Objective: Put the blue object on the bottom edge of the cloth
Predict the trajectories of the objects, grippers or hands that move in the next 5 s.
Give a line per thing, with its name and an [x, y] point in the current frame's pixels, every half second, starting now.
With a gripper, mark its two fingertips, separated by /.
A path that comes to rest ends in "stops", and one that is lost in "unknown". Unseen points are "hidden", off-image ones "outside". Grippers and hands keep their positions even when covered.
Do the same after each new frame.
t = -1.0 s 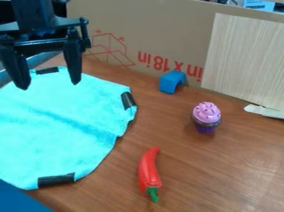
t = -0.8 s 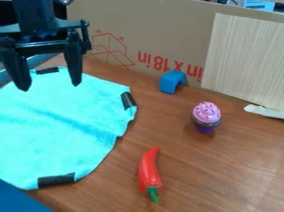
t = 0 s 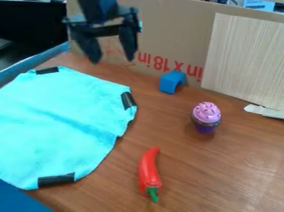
blue arch block: [172, 81] [172, 81] [172, 81] [172, 81] [173, 82] [174, 83] [177, 83] [180, 84] [179, 84] [170, 81] [161, 70]
black robot gripper: [95, 62]/[130, 60] [129, 72]/[162, 75] [144, 77]/[174, 83] [145, 75]/[171, 80] [148, 73]/[174, 77] [150, 75]/[176, 79] [154, 78]/[180, 82] [157, 81]/[184, 86] [159, 85]/[184, 89] [158, 88]/[178, 90] [149, 80]/[171, 79]

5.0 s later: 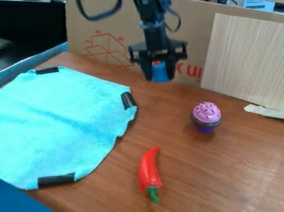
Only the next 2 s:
blue arch block: [161, 70] [122, 80] [69, 114] [56, 130] [50, 148]
black robot gripper: [149, 80]/[171, 79] [106, 94]/[133, 91] [53, 131]/[85, 125] [38, 142]/[71, 137] [28, 152]/[64, 147]

